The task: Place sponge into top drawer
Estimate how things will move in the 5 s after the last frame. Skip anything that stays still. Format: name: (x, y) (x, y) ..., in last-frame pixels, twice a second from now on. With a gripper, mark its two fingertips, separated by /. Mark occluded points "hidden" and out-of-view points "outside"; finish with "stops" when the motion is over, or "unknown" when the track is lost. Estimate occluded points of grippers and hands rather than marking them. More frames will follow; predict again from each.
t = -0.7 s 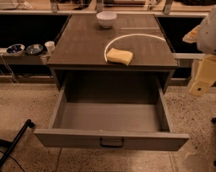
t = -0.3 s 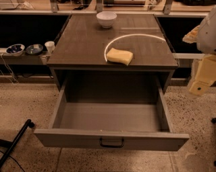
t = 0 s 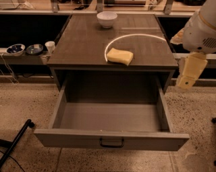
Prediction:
yellow sponge: (119, 56) (119, 56) (119, 56) (119, 56) (119, 56) (116, 56) (117, 61) (119, 67) (120, 73) (120, 82) (122, 99)
robot gripper: (180, 90)/(171, 41) (156, 77)/(151, 41) (141, 71)/(140, 42) (132, 68)/(135, 43) (124, 67)/(130, 46) (121, 65)/(124, 53) (122, 69)/(124, 59) (124, 76)/(126, 64) (127, 83)/(129, 69) (125, 92)/(128, 78) (126, 110)/(129, 95)

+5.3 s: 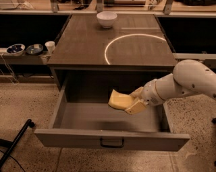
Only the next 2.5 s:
yellow sponge: (123, 101) (121, 103) (120, 107) (120, 107) (120, 106) (121, 105)
robot gripper: (127, 112)/(130, 96) (125, 114)/(128, 99) (124, 117)/(126, 104) (124, 117)/(126, 104) (124, 116)/(127, 103) (124, 115)/(128, 101)

